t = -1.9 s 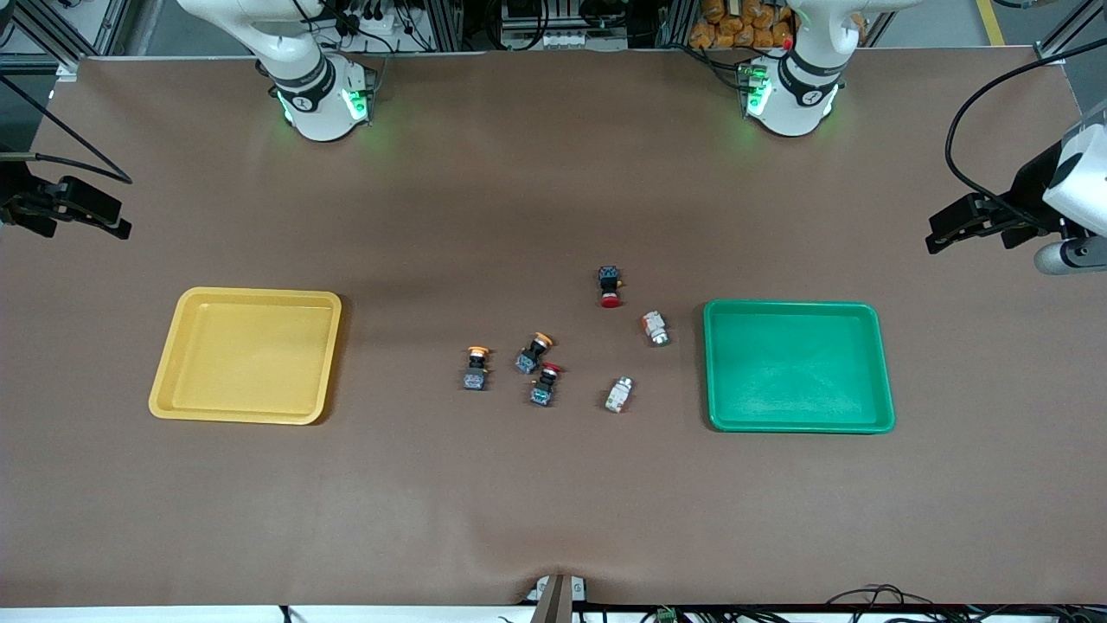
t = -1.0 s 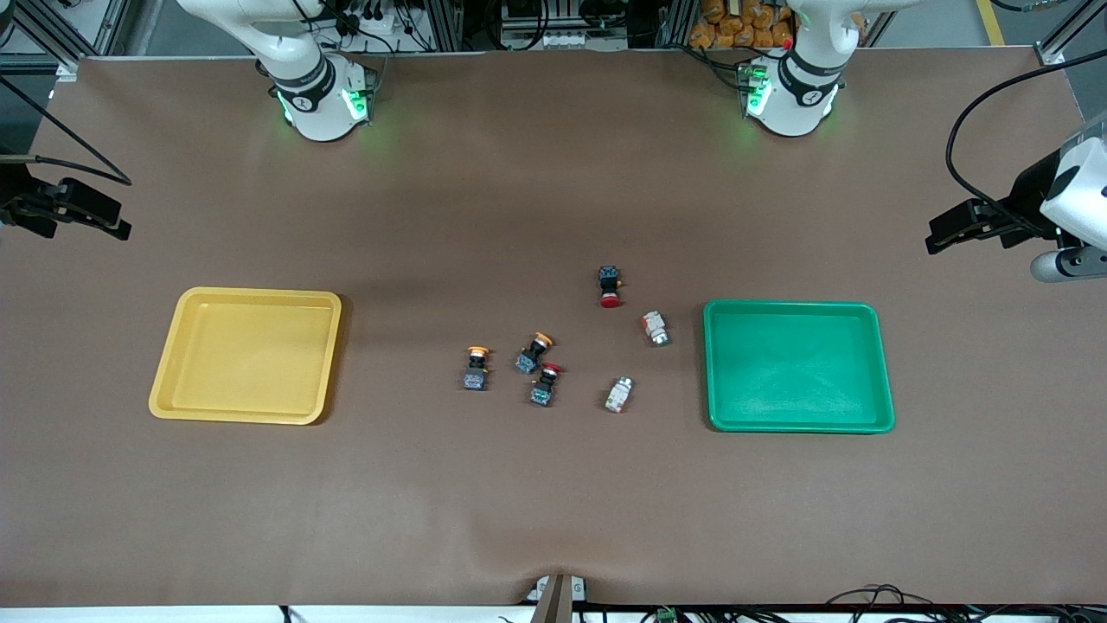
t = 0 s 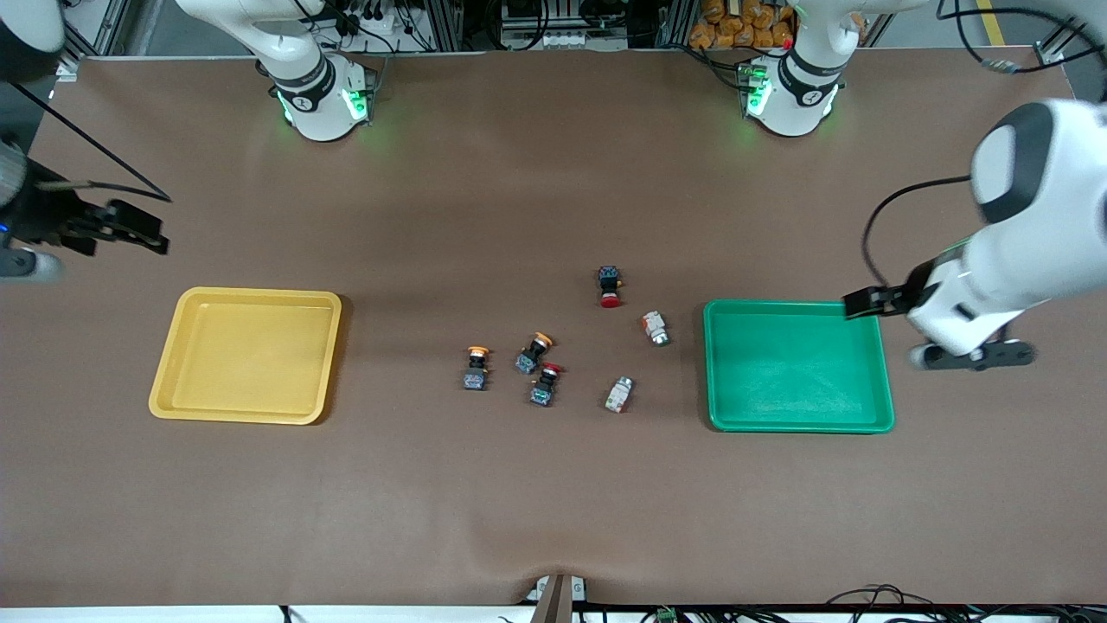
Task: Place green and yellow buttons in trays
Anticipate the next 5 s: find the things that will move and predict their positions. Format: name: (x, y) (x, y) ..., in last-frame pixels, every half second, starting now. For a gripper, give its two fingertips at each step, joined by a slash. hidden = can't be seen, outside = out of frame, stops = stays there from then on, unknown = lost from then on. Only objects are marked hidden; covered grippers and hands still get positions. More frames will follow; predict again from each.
yellow-capped black push button: (476, 367) (476, 367) (476, 367) (476, 367) (476, 367) (476, 367) (471, 373) (431, 389) (324, 402) (239, 381) (190, 369)
white-bodied green push button: (656, 327) (656, 327) (656, 327) (656, 327) hidden hidden hidden hidden (731, 345) (746, 356) (754, 362)
robot's left gripper: (847, 316)/(906, 312) (765, 348)/(819, 337) (687, 364)/(735, 347) (654, 358)/(697, 338) (636, 334)/(678, 316) (639, 331)/(679, 313) (637, 338)/(671, 323) (649, 338)/(664, 332) (728, 360)/(744, 355) (747, 368)/(764, 365) (733, 377)/(771, 369)
robot's right gripper: (99, 250)/(165, 249) (174, 293)/(237, 289) (247, 332)/(301, 327) (373, 373)/(421, 374) (433, 366)/(477, 372) (449, 365)/(492, 370) (462, 365)/(490, 368) (432, 391)/(452, 394) (322, 392)/(343, 396) (204, 373)/(222, 372) (180, 367)/(214, 362)

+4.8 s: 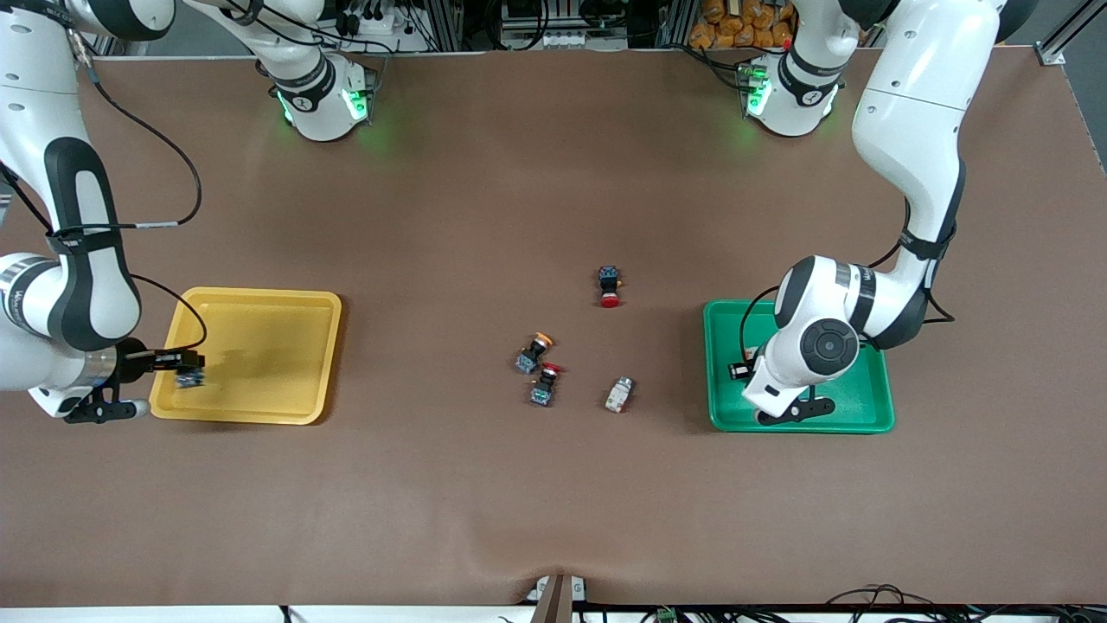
yellow-capped black push button: (190, 369) hidden hidden (216, 369) stops
yellow-capped black push button: (533, 353) (533, 353) (533, 353) (533, 353) (533, 353) (533, 353) (533, 353) (533, 353) (532, 353) (523, 357) (468, 368)
white-bodied green push button: (619, 395) (619, 395) (619, 395) (619, 395) (619, 395) (619, 395) (647, 407) (713, 409) (794, 390) (809, 377) (804, 374)
robot's left gripper: (741, 372)/(765, 367) (722, 389)/(769, 380) (655, 383)/(705, 385) (617, 398)/(664, 408) (603, 396)/(648, 408) (597, 387)/(638, 400) (629, 405)/(646, 410) (695, 411)/(713, 414) (785, 385)/(802, 384) (797, 373)/(812, 371) (789, 377)/(827, 373)
robot's right gripper: (180, 363)/(201, 361) (206, 380)/(251, 375) (317, 369)/(361, 375) (363, 354)/(404, 368) (425, 334)/(462, 359) (488, 326)/(522, 352) (500, 328)/(534, 353) (512, 327)/(547, 350) (525, 325)/(558, 345) (532, 335)/(548, 345) (484, 345)/(500, 356)

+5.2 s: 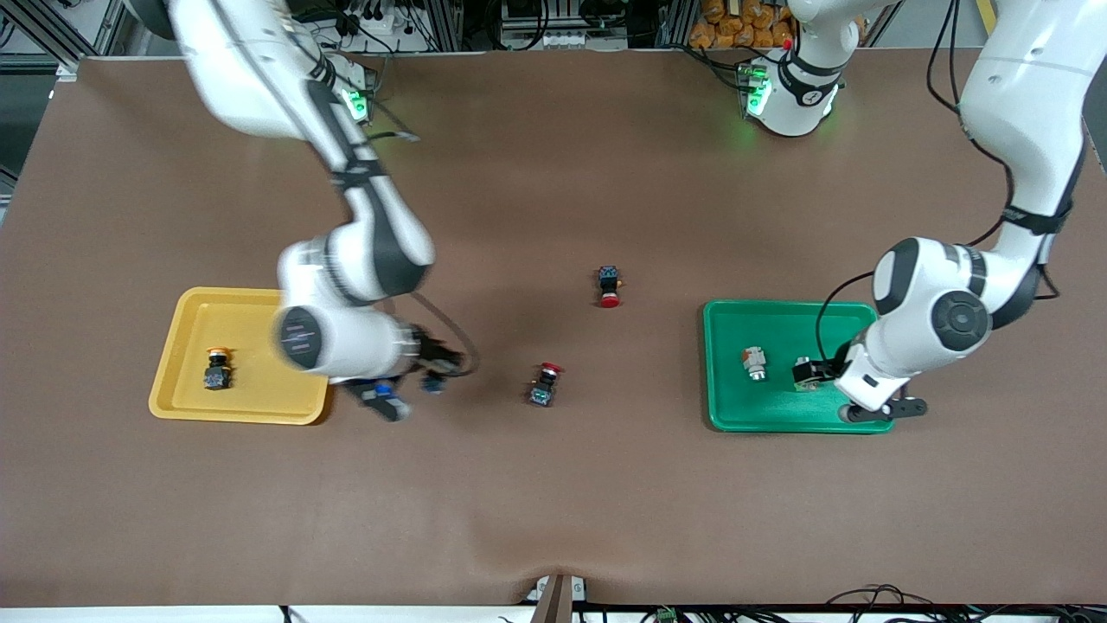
yellow-capped black push button: (434, 372) (311, 360) (281, 346) (277, 337) stops
robot's left gripper: (799, 380)/(845, 375) (833, 383)/(885, 375) (875, 368)/(935, 357) (928, 284)/(998, 276) (943, 237)/(1012, 230) (965, 228)/(1038, 224) (957, 224)/(1034, 224) (961, 228)/(1037, 228) (957, 232)/(1030, 233) (952, 235)/(1020, 237) (943, 236)/(1011, 239)
robot's right gripper: (443, 346)/(460, 357) (301, 330)/(322, 337) (252, 320)/(278, 324) (198, 349)/(247, 352) (160, 334)/(215, 334) (89, 288)/(155, 286) (52, 221)/(120, 219) stops

